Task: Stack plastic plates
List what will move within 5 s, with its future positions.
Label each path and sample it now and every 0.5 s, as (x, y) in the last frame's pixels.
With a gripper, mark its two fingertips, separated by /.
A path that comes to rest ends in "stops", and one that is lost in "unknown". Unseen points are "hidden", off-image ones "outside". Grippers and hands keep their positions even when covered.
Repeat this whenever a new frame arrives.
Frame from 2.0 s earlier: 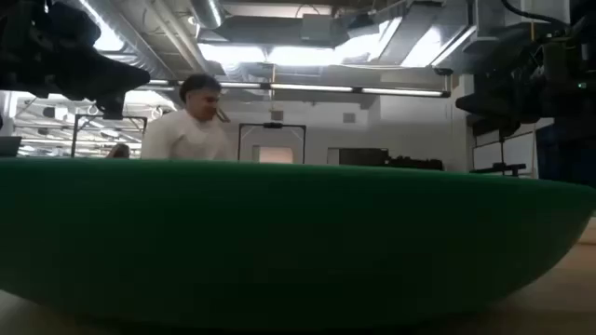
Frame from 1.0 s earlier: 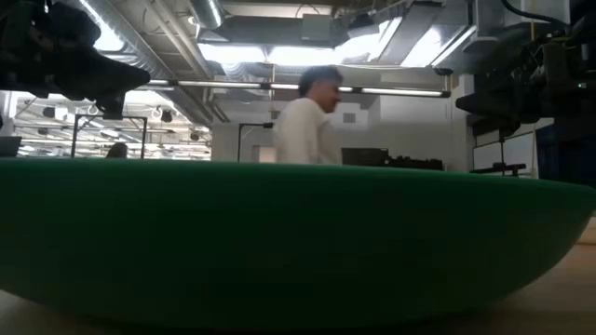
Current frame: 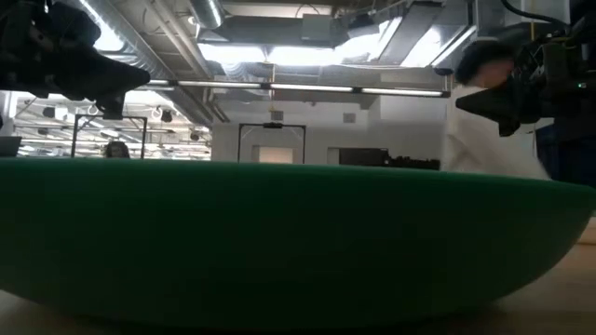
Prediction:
dark green plastic plate: (277, 244) (277, 244) (277, 244) (277, 244) (277, 244) (277, 244) (277, 244) (277, 244) (277, 244) (296, 242) (352, 240)
robot's left gripper: (149, 78)/(149, 78) (153, 72)/(152, 71) (151, 28)/(150, 27) (171, 24)/(171, 24) (219, 24)/(219, 24) (233, 34)/(232, 34) (232, 42)/(232, 41) (233, 39)/(233, 39) (233, 38)/(233, 37) (233, 32)/(233, 32) (229, 26)/(229, 26)
robot's right gripper: (457, 107)/(456, 107) (457, 107)/(456, 107) (457, 93)/(456, 93) (449, 114)/(449, 114) (423, 106)/(423, 106) (396, 91)/(396, 91) (340, 86)/(340, 87) (310, 164)/(310, 179) (315, 185)/(315, 195) (322, 205)/(319, 210) (318, 206)/(318, 207)

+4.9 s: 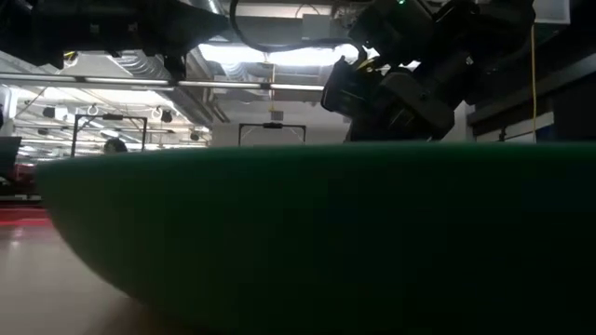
dark green plastic plate: (356, 238) (337, 247) (363, 198) (326, 157) (308, 159) (303, 187) (303, 201) stops
robot's left gripper: (229, 24)/(229, 24) (230, 28)/(230, 27) (229, 35)/(229, 35) (229, 35)/(229, 35) (229, 35)/(229, 35) (229, 35)/(229, 34) (229, 33)/(229, 33) outside outside (242, 46)/(242, 36) (210, 53)/(209, 32)
robot's right gripper: (319, 208)/(319, 208) (317, 194)/(317, 194) (321, 135)/(321, 135) (318, 127)/(318, 127) (321, 138)/(321, 138) (324, 171)/(324, 171) (322, 178)/(325, 180) (338, 135)/(337, 140) (381, 100)/(363, 108) (494, 74)/(461, 83) (506, 79)/(471, 85)

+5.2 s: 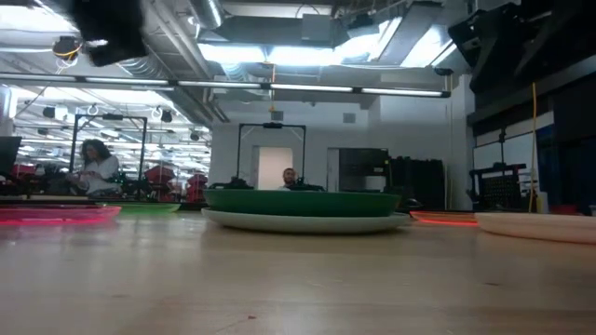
magenta plastic plate: hidden hidden hidden hidden hidden (5, 209) (14, 214) (86, 132) (223, 75) (282, 130) (298, 171)
translucent pink plate: (53, 215) (53, 215) (53, 215) (53, 215) (53, 215) (53, 215) (68, 213) stops
robot's left gripper: (145, 55)/(140, 30) outside outside outside outside outside outside (13, 53)/(8, 49) (205, 18)/(204, 16) (270, 122)/(270, 123) (290, 162)/(290, 162)
robot's right gripper: (509, 86)/(474, 91) (502, 87)/(469, 92) (497, 88)/(466, 92) (497, 87)/(466, 92) (496, 87)/(465, 91) (497, 87)/(465, 91) (502, 86)/(470, 91) (524, 92)/(492, 99) (543, 119)/(512, 123) (547, 125)/(516, 128) (545, 125)/(515, 128)

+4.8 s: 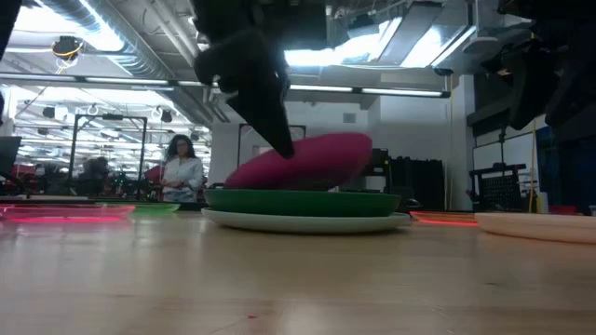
magenta plastic plate: (298, 167) (297, 177) (299, 184) (303, 191) (305, 195) hidden hidden hidden hidden hidden hidden
peach plastic plate: (553, 227) (553, 227) (553, 227) (553, 227) (553, 227) (553, 227) (550, 228) (547, 228) (541, 227) (510, 200) (425, 127)
robot's left gripper: (290, 154)/(289, 155) (289, 167)/(288, 168) (295, 165)/(295, 166) (340, 80)/(341, 73) (310, 65)/(310, 58) (267, 12)/(265, 0) stops
robot's right gripper: (545, 125)/(515, 128) (545, 125)/(515, 127) (545, 125)/(515, 127) (532, 119)/(509, 119) (497, 141)/(482, 137) (489, 183)/(474, 181) (491, 216)/(474, 214) (493, 224)/(483, 223) (490, 222)/(490, 222) (466, 189)/(466, 189) (391, 137)/(391, 137)

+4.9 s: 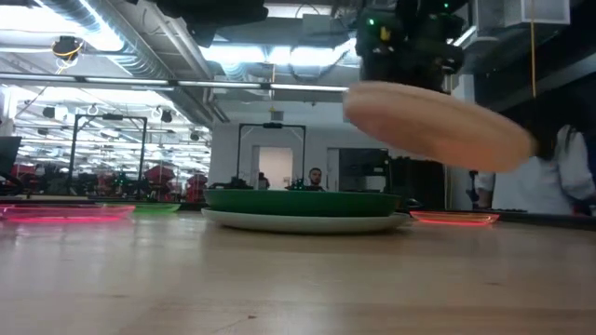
peach plastic plate: (440, 126) (367, 133) (321, 146) (315, 170) (313, 186) hidden hidden hidden hidden hidden hidden
translucent orange plate: (453, 218) (453, 218) (453, 218) (453, 218) (453, 218) (453, 218) (453, 218) (453, 218) (453, 218) (435, 216) (407, 198)
robot's right gripper: (405, 144)/(405, 144) (349, 128)/(349, 128) (326, 152)/(326, 152) (326, 175)/(326, 175) (324, 173)/(325, 175) (346, 148)/(345, 150) (408, 173)/(409, 173) (417, 200)/(422, 198) (427, 221)/(431, 217) (427, 219)/(427, 218) (421, 203)/(421, 203)

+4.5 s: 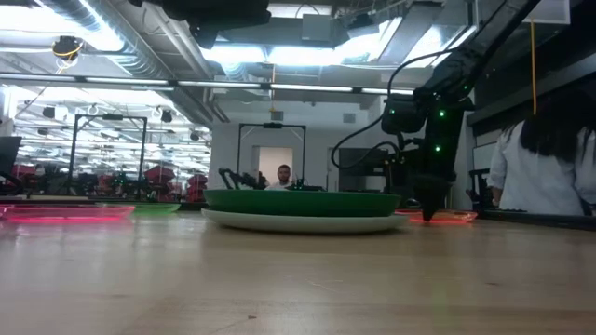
translucent orange plate: (435, 216) (407, 198) (379, 181) (351, 163) (335, 169) (322, 173) hidden hidden hidden hidden hidden
robot's left gripper: (270, 18)/(268, 7) (270, 18)/(268, 7) (270, 18)/(268, 7) (270, 18)/(268, 7) (270, 18)/(268, 6) (270, 18)/(268, 7) (270, 18)/(268, 6) (272, 18)/(271, 8) (274, 14)/(273, 4) (277, 21)/(277, 12) (226, 93)/(223, 81)
robot's right gripper: (427, 219)/(427, 218) (421, 203)/(421, 203) (399, 178)/(399, 178) (375, 153)/(375, 153) (359, 144)/(359, 144) (356, 169)/(356, 169) (362, 172)/(351, 168) (354, 130)/(345, 132) (335, 110)/(328, 112) (335, 109)/(328, 112) (338, 115)/(330, 118)

